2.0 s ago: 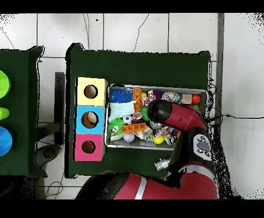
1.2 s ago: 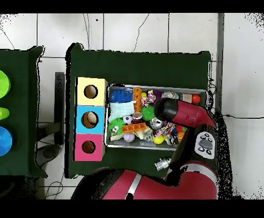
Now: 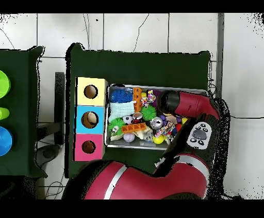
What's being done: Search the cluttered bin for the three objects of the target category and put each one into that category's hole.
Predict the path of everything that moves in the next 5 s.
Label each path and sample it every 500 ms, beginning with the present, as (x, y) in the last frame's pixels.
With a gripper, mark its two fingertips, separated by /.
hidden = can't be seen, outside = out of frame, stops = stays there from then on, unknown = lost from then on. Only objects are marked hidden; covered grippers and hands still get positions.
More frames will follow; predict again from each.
orange toy fence piece: (137, 100) (137, 100) (137, 100) (137, 100) (137, 100) (136, 100) (131, 102) (127, 104) (124, 104) stops
blue spiky ball: (125, 97) (125, 97) (125, 97) (125, 97) (125, 97) (125, 97) (127, 98) (131, 100) stops
gripper: (182, 112)/(186, 105) (182, 125)/(186, 118) (180, 129)/(184, 123) (162, 127)/(166, 120) (149, 108)/(154, 101) (139, 102)/(144, 95) (126, 107)/(131, 100) (118, 113)/(122, 107) (117, 114)/(122, 107) (118, 114)/(123, 107) (122, 116)/(127, 110)

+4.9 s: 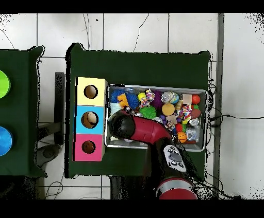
orange toy fence piece: (125, 105) (125, 105) (125, 105) (125, 105) (125, 105) (124, 106) (122, 107) (120, 110) stops
gripper: (121, 116)/(125, 110) (130, 116)/(135, 110) (137, 115)/(142, 109) (142, 112)/(147, 106) (140, 104)/(146, 98) (136, 98)/(142, 93) (129, 102)/(135, 97) (124, 111)/(128, 105) (127, 110)/(131, 104) (130, 110)/(135, 104) (132, 108)/(134, 105)

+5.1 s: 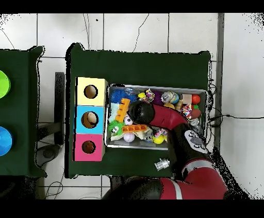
blue spiky ball: (130, 101) (131, 101) (128, 108) (122, 123) (131, 121) (146, 118) (159, 117) (164, 115) (158, 112) stops
gripper: (134, 106)/(134, 106) (135, 104)/(135, 104) (130, 113)/(130, 113) (127, 124)/(127, 124) (137, 121)/(137, 121) (151, 119)/(151, 119) (167, 118)/(167, 118) (171, 115)/(171, 114) (168, 115)/(172, 107) (164, 112)/(168, 104) (145, 97)/(150, 89)

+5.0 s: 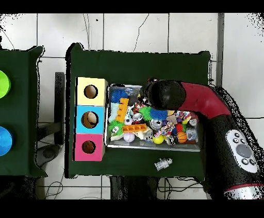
gripper: (145, 97)/(150, 89) (129, 92)/(133, 84) (133, 98)/(137, 90) (139, 100)/(143, 92) (139, 101)/(143, 95) (139, 102)/(143, 95) (140, 103)/(144, 96) (139, 104)/(143, 97) (136, 109)/(140, 102) (135, 111)/(139, 105) (134, 110)/(138, 104)

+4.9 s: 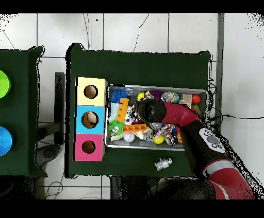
crumpled multicoloured paper: (148, 98) (147, 98) (149, 98) (151, 97) stops
gripper: (134, 110)/(138, 104) (132, 109)/(136, 103) (131, 110)/(135, 103) (136, 112)/(138, 105) (143, 112)/(145, 105) (145, 111)/(148, 104) (142, 110)/(146, 104) (139, 110)/(143, 104) (137, 112)/(141, 105) (133, 113)/(136, 106) (133, 112)/(136, 106)

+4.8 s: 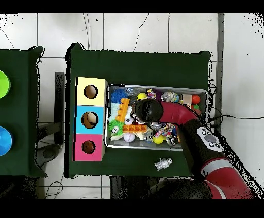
gripper: (133, 112)/(136, 106) (132, 112)/(136, 106) (131, 114)/(135, 107) (132, 113)/(135, 106) (135, 112)/(138, 105) (137, 111)/(140, 104) (142, 110)/(144, 106) (142, 109)/(142, 109) (138, 110)/(138, 110) (137, 108)/(137, 108) (134, 108)/(135, 107)

